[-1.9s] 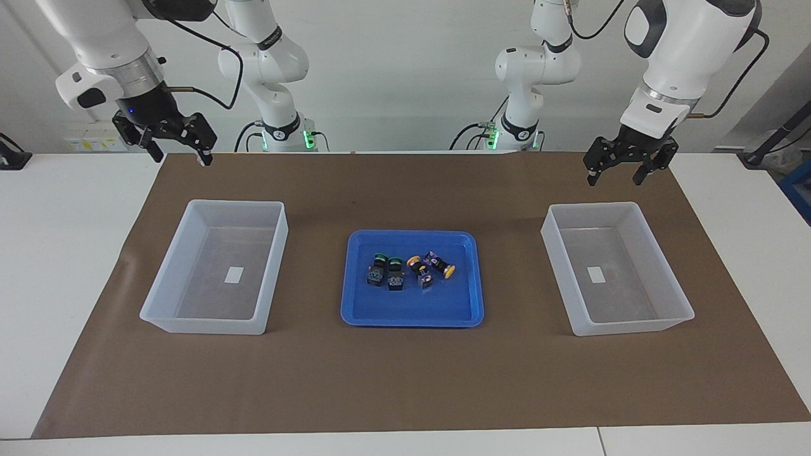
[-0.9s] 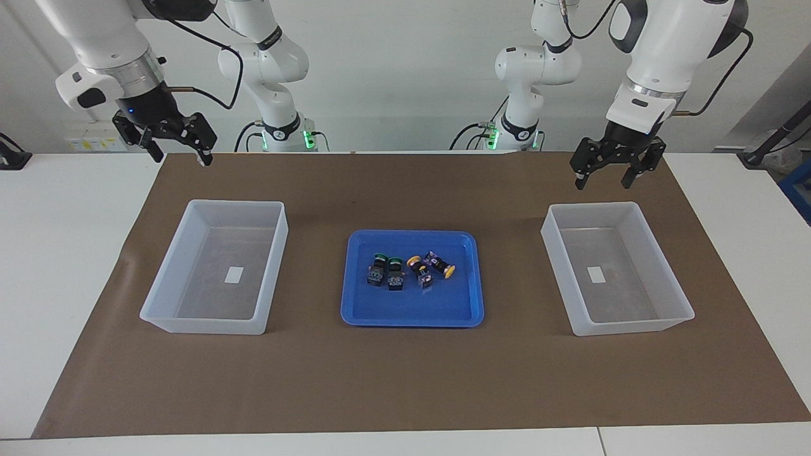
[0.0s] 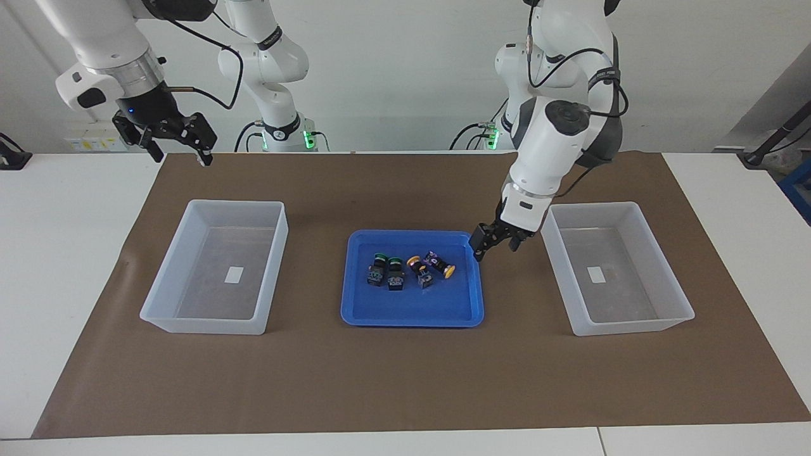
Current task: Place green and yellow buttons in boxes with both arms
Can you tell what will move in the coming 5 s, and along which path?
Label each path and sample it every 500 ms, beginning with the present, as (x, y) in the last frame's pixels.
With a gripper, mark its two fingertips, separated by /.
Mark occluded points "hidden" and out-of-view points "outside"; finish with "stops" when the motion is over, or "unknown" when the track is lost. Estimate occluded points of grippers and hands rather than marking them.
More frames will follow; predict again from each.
yellow push button: (440, 265) (440, 265) (440, 265) (440, 266) (442, 268) (483, 265) (575, 256) (600, 260) (590, 265) stops
robot's left gripper: (478, 260)/(509, 251) (437, 285)/(461, 268) (436, 284)/(457, 266) (440, 282)/(449, 273) (440, 282)/(449, 274) (477, 283)/(488, 274) (578, 271)/(592, 266) (605, 271)/(619, 270) (585, 279)/(598, 278) (582, 279)/(607, 277) (587, 261)/(616, 261)
robot's right gripper: (161, 159)/(207, 162) (161, 159)/(207, 162) (161, 159)/(207, 162) (161, 159)/(207, 162) (161, 159)/(207, 162) (161, 159)/(207, 162) (161, 159)/(207, 162) (161, 159)/(207, 162) (190, 172)/(236, 173) (307, 225)/(347, 228) (353, 268)/(388, 272)

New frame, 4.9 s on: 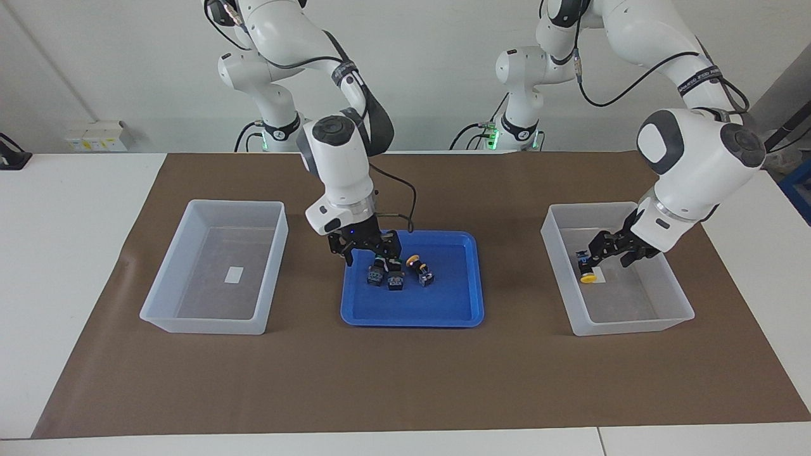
yellow push button: (419, 270) (419, 270) (419, 270) (419, 270) (419, 270) (419, 270) (419, 270) (421, 267) (427, 271) (495, 279) (569, 276)
robot's left gripper: (595, 264)/(624, 264) (510, 270)/(537, 263) (491, 284)/(513, 275) (467, 283)/(489, 275) (444, 290)/(463, 281) (426, 285)/(446, 276) (413, 277)/(433, 269) (415, 274)/(424, 271) (422, 279)/(431, 275) (487, 288)/(496, 283) (585, 274)/(595, 271)
robot's right gripper: (351, 264)/(387, 267) (359, 271)/(389, 274) (362, 272)/(389, 274) (364, 273)/(390, 276) (364, 273)/(390, 277) (363, 273)/(389, 278) (356, 273)/(385, 281) (358, 271)/(385, 278) (360, 271)/(382, 277) (362, 270)/(385, 276) (372, 269)/(386, 272)

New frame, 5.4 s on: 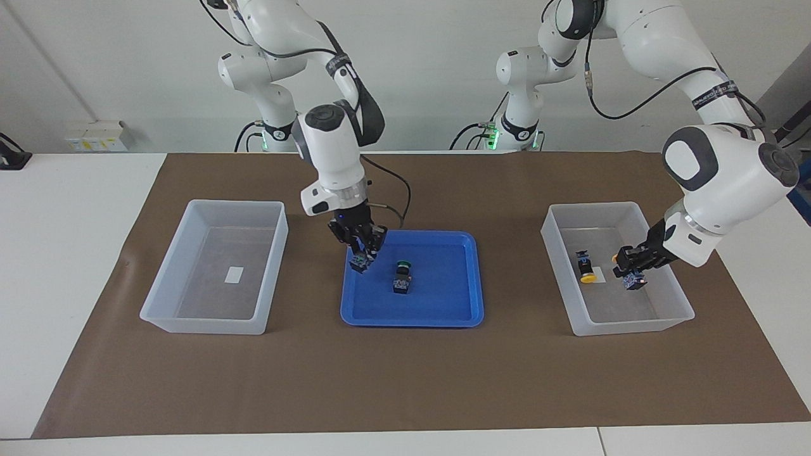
yellow push button: (630, 272) (636, 282) (624, 285) stops
green push button: (362, 256) (255, 255) (205, 259) (226, 273) stops
robot's left gripper: (620, 275)/(632, 274) (627, 285)/(639, 285) (618, 288)/(629, 289) (611, 288)/(626, 289) (624, 262)/(656, 266) (629, 210)/(664, 212) (624, 178)/(662, 178) (600, 182)/(636, 181) (583, 182)/(624, 180) (591, 180)/(632, 178) (602, 188)/(645, 187)
robot's right gripper: (355, 254)/(369, 258) (252, 253)/(267, 256) (198, 256)/(214, 257) (220, 272)/(235, 274) (209, 272)/(245, 273) (269, 262)/(308, 262) (361, 260)/(398, 260) (386, 280)/(421, 281) (386, 283)/(420, 286) (386, 281)/(417, 284) (394, 280)/(409, 282)

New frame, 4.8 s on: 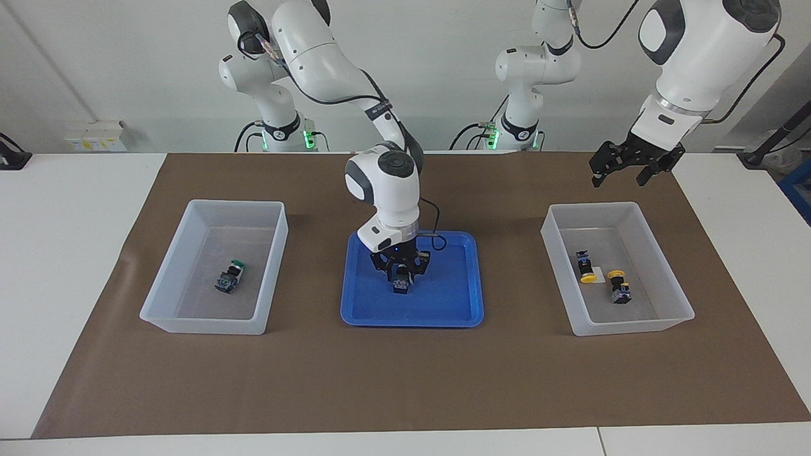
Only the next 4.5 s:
green push button: (402, 277) (386, 270) (305, 264) (244, 262) stops
robot's right gripper: (391, 280)/(412, 282) (391, 276)/(406, 278) (295, 255)/(313, 259) (224, 266)/(241, 269) (240, 262)/(256, 264) (237, 262)/(252, 263) (218, 260)/(251, 261) (184, 237)/(225, 241) (155, 182)/(200, 189) (148, 151)/(194, 158)

